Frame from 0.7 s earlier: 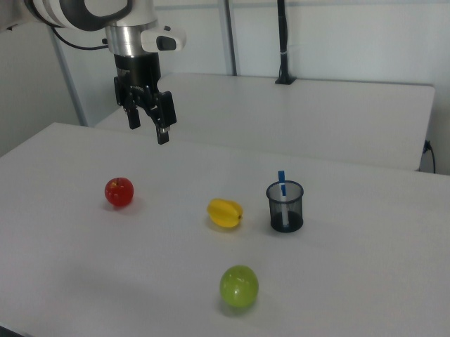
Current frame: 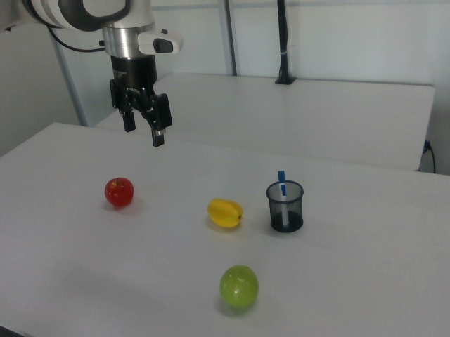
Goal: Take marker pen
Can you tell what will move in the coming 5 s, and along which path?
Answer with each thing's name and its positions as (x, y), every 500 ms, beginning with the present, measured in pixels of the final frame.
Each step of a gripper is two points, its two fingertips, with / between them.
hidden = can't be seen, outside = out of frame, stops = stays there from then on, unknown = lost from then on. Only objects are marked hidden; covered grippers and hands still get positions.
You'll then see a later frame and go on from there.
gripper: (159, 144)/(133, 131) (158, 141)/(132, 126) (186, 137)/(155, 123) (218, 137)/(188, 125) (260, 151)/(232, 141) (274, 169)/(248, 161) (288, 169)/(264, 163) (295, 175)/(274, 171) (298, 172)/(282, 170) (297, 173)/(285, 171) (295, 174)/(288, 173)

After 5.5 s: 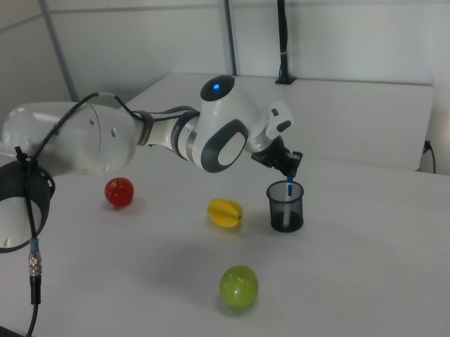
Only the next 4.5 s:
blue and white marker pen: (288, 199) (291, 173) (268, 153) (219, 157) (160, 195) (156, 214) (156, 230) (157, 247) (156, 249) (153, 249)
gripper: (294, 174)/(288, 173) (296, 157)/(290, 157) (287, 117)/(281, 117) (225, 123)/(219, 121) (175, 169)/(169, 167) (168, 211)/(162, 209) (174, 224)/(169, 222) (180, 231)/(167, 225) (191, 202)/(165, 191) (176, 166)/(149, 154)

